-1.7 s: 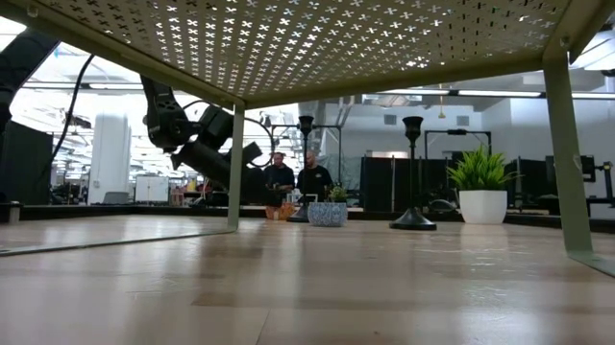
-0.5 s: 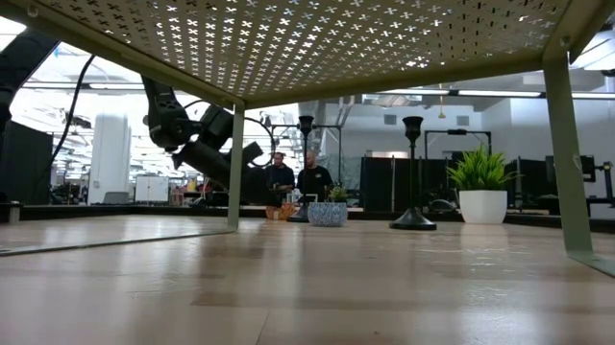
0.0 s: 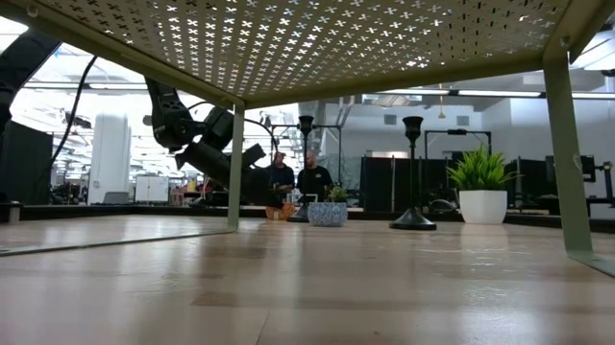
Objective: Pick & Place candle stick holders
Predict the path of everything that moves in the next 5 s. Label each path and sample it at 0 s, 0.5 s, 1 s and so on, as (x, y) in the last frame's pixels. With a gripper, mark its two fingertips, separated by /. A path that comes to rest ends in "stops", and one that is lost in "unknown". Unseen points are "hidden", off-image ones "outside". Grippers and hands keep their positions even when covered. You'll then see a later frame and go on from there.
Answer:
small orange pot: (280, 211) (286, 211) (292, 212) stops
left gripper: (283, 207)/(278, 204) (283, 205)/(276, 202) (283, 204)/(275, 200) (268, 185)/(253, 184) (255, 135)/(238, 134) (269, 163)/(253, 163) (270, 199)/(259, 190) (275, 203)/(267, 198) (279, 204)/(272, 201) (281, 204)/(275, 202) (284, 203)/(277, 203)
right gripper: outside outside (388, 109)/(399, 117) (354, 134)/(363, 142) (363, 141)/(375, 147) (413, 116)/(427, 122) (444, 98)/(460, 105) (449, 95)/(465, 101) (449, 95)/(465, 101) stops

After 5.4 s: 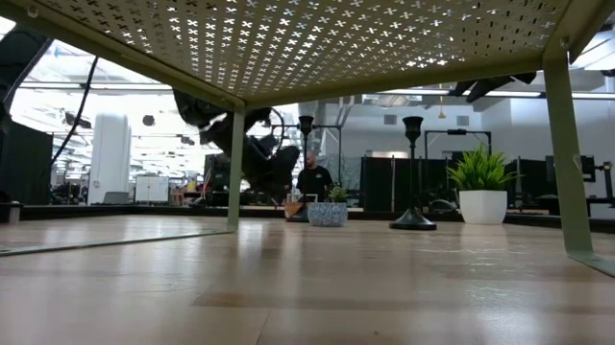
small orange pot: (296, 211) (295, 211) (295, 211) (294, 211) (290, 208) (284, 182) (241, 121) hidden hidden hidden hidden
left gripper: (285, 203)/(279, 204) (285, 203)/(278, 205) (285, 203)/(278, 205) (285, 203)/(278, 206) (285, 202)/(278, 206) (280, 177)/(273, 184) (237, 117)/(229, 121) outside outside outside outside

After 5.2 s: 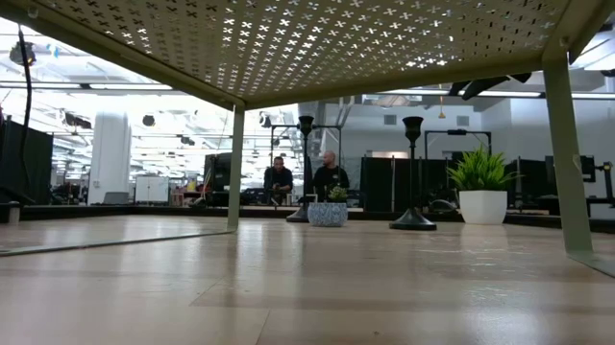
left gripper: outside outside outside outside (305, 168)/(292, 174) (316, 189)/(299, 192) (317, 200)/(305, 203) (315, 204)/(304, 206) (312, 205)/(304, 207) (310, 196)/(303, 199) (310, 185)/(302, 185)

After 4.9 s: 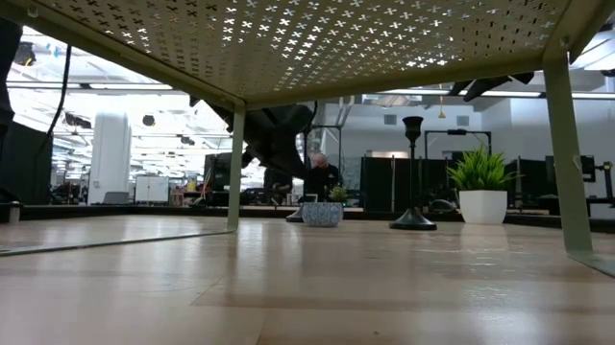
blue patterned pot: (322, 215) (319, 214) (311, 213) (306, 208) (302, 162) hidden hidden hidden hidden hidden hidden
left gripper: (310, 178)/(303, 178) (307, 202)/(299, 202) (302, 207)/(293, 208) (296, 204)/(288, 206) (292, 158)/(284, 162) outside outside outside outside outside outside

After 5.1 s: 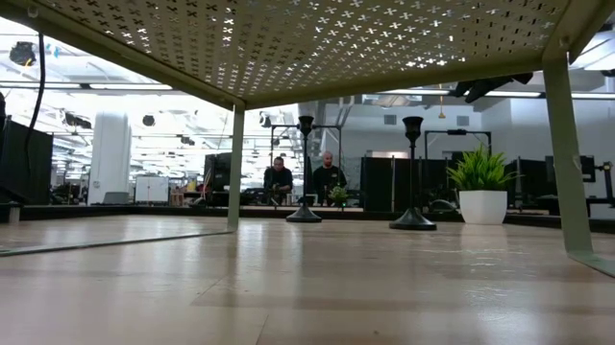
right gripper: (454, 97)/(466, 103) (420, 93)/(430, 100) (386, 90)/(393, 97) (332, 96)/(341, 106) (307, 112)/(323, 123) (301, 116)/(321, 125) (296, 120)/(319, 128) (296, 122)/(313, 128) (298, 124)/(307, 127) (302, 118)/(306, 120) outside

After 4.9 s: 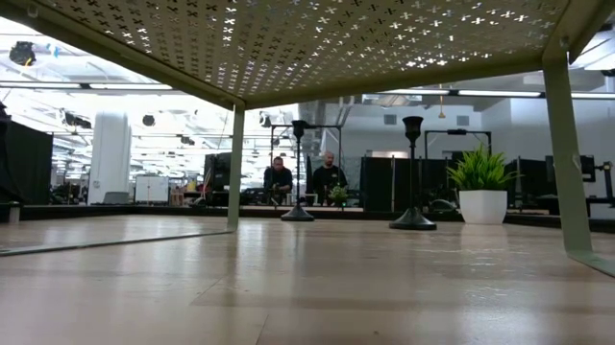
black candlestick holder: (298, 171) (298, 171) (298, 171) (298, 171) (299, 171) (304, 145) hidden (313, 54) (313, 52) hidden hidden
left gripper: outside (261, 101)/(248, 111) (293, 144)/(280, 153) (308, 152)/(296, 161) (307, 151)/(302, 155) (309, 126)/(303, 127) outside outside outside outside outside

